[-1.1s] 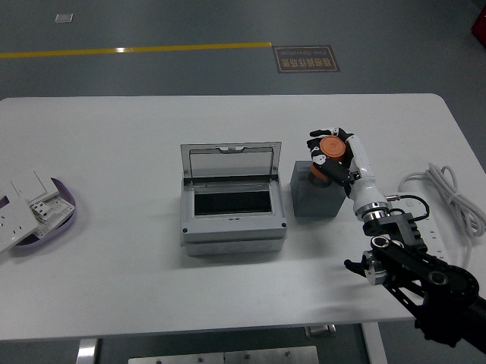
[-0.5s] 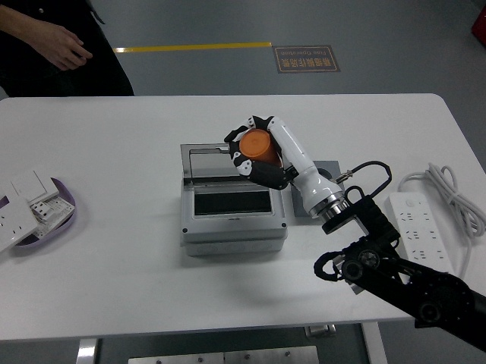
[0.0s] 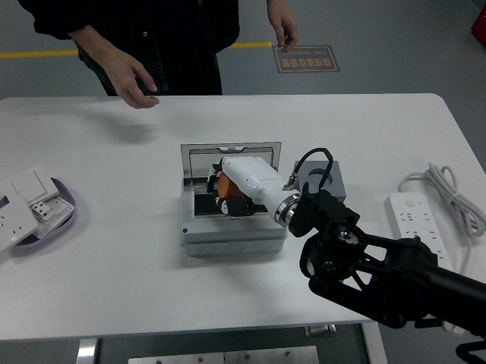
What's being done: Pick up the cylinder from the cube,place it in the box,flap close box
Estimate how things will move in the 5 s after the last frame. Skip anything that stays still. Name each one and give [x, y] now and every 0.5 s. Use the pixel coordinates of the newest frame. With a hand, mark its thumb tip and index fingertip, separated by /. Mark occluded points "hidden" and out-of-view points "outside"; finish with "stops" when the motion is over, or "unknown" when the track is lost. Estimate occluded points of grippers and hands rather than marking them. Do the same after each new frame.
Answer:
orange cylinder: [234, 187] [245, 189] [238, 194] [232, 195] [233, 200] hidden hidden hidden hidden hidden hidden
transparent box lid: [231, 161] [231, 161] [231, 161] [231, 161] [231, 161] [231, 161] [231, 161] [231, 161] [231, 181] [232, 198] [232, 198]
white and black robot hand: [216, 199]/[209, 190] [229, 201]/[221, 190] [221, 208]/[211, 190] [216, 209]/[208, 191] [207, 212]/[206, 192] [196, 199]/[199, 175] [198, 146]/[204, 121] [216, 151]/[225, 133] [217, 184]/[222, 162] [245, 173]/[250, 152] [298, 115]/[309, 94]
human hand on the left: [155, 89]/[158, 102] [200, 141]/[174, 178] [207, 144]/[180, 181] [207, 144]/[181, 181] [208, 143]/[181, 181] [208, 144]/[181, 181] [207, 144]/[181, 182] [206, 143]/[181, 182] [202, 141]/[174, 173] [127, 91]/[102, 118] [24, 32]/[8, 56]
human hand on the right: [281, 46]/[286, 52] [263, 133]/[285, 164] [257, 142]/[281, 177] [257, 142]/[280, 178] [258, 142]/[280, 179] [258, 142]/[281, 177] [259, 141]/[280, 179] [259, 141]/[280, 179] [263, 139]/[284, 167] [205, 120]/[221, 135] [119, 90]/[129, 94]

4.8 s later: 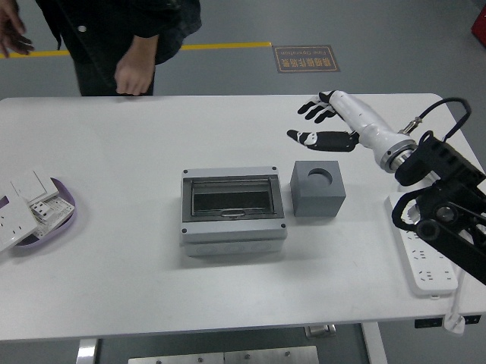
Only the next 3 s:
white and black robot hand: [288, 133]/[298, 112] [312, 87]/[325, 67] [338, 81]/[345, 69] [389, 67]/[395, 57] [417, 68]/[420, 59] [426, 74]/[433, 63] [424, 79]/[436, 65]

